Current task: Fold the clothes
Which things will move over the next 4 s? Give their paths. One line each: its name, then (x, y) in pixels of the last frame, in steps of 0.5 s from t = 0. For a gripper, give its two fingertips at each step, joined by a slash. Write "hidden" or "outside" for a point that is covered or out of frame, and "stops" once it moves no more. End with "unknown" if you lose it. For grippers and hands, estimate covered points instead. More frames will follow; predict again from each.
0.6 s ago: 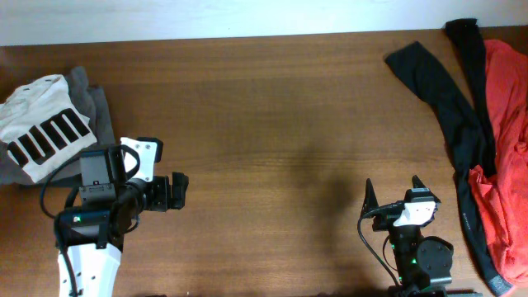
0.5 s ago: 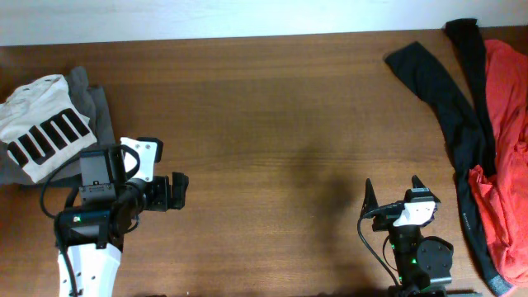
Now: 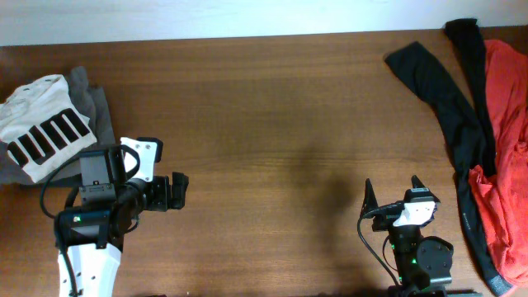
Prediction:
robot's left gripper: (144, 177)/(186, 180) (142, 176)/(185, 179) (142, 183)/(188, 190) stops

